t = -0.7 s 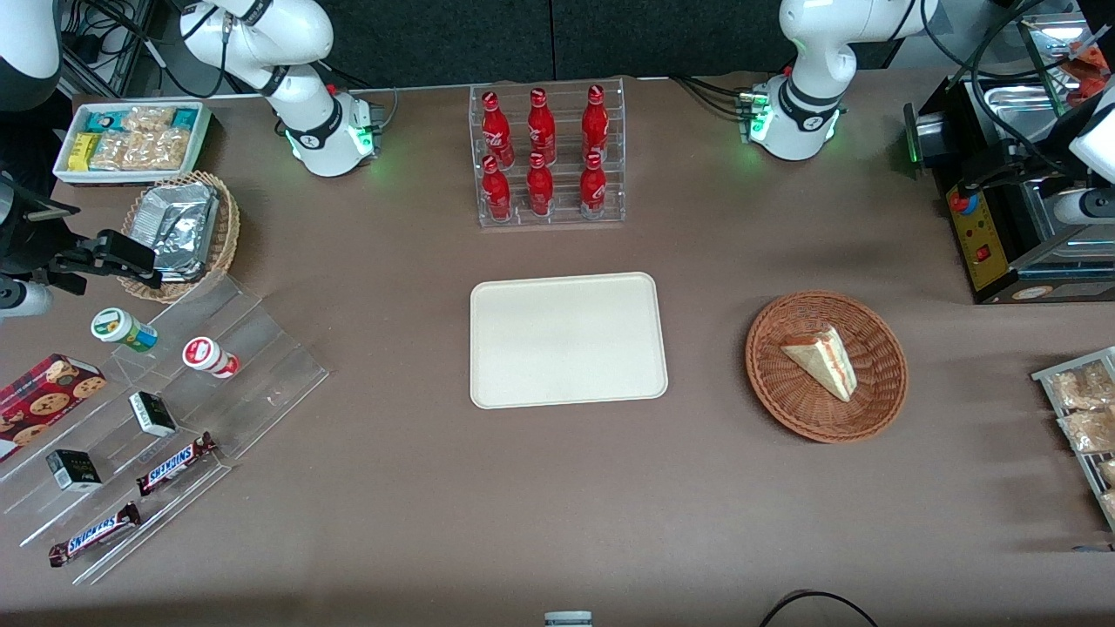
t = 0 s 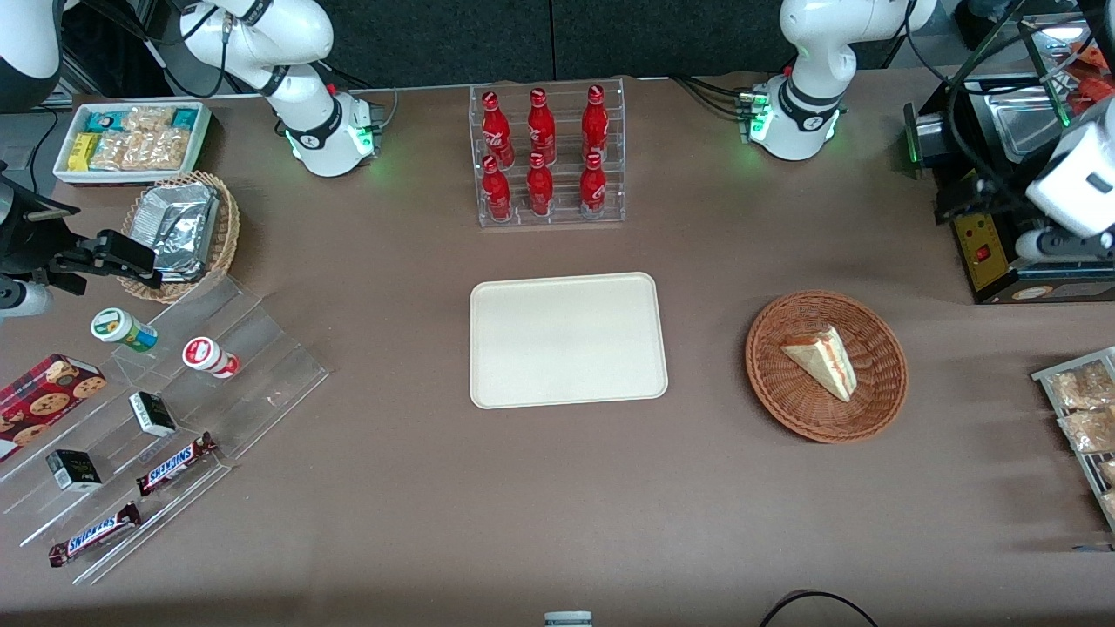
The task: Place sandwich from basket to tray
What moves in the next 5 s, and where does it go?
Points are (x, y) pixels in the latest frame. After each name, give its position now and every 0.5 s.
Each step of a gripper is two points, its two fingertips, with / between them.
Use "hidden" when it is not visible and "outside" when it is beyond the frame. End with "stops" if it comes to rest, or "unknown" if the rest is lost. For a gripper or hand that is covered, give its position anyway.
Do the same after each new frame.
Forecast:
triangular sandwich: (824, 361) (824, 361) (824, 361) (824, 361) (824, 362) (825, 363) (820, 350) (773, 328) (657, 321) (600, 326) (556, 333)
gripper: (941, 217)/(1013, 215) (886, 306)/(940, 287) (837, 344)/(875, 316) (813, 350)/(850, 322) (805, 355)/(840, 328) (810, 354)/(829, 339) (824, 342)/(834, 335) (768, 299)/(776, 295) (648, 285)/(656, 283) (562, 304)/(570, 303) (553, 308)/(560, 308)

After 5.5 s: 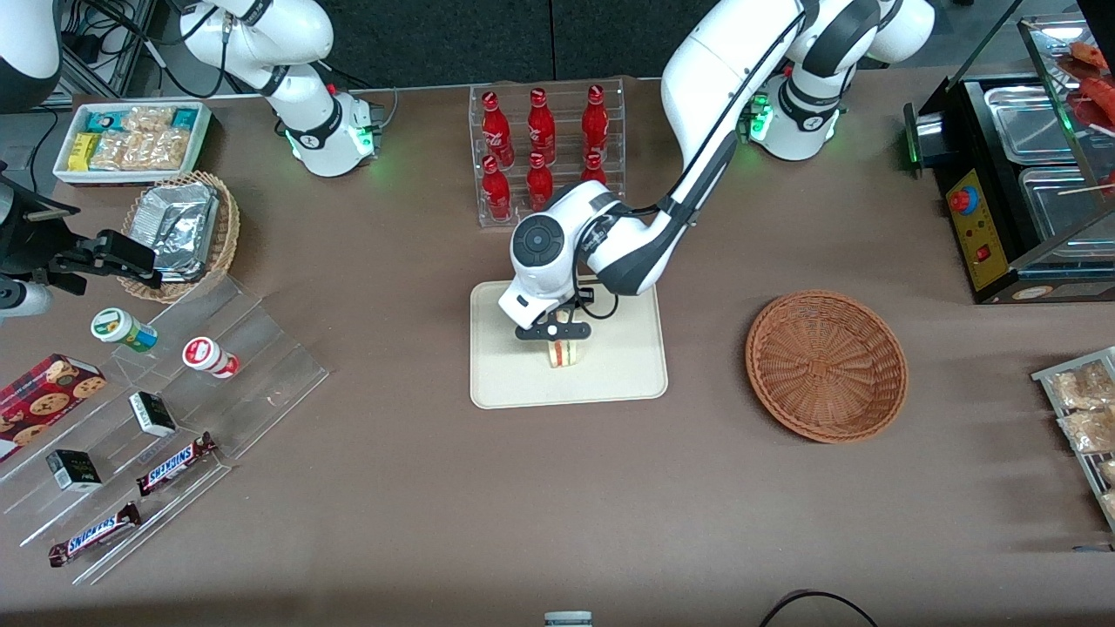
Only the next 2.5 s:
gripper: (557, 310)/(565, 310) (546, 307)/(586, 304) (608, 289)/(663, 273) (756, 248)/(819, 223) (875, 217)/(948, 203) (956, 188)/(1031, 187)

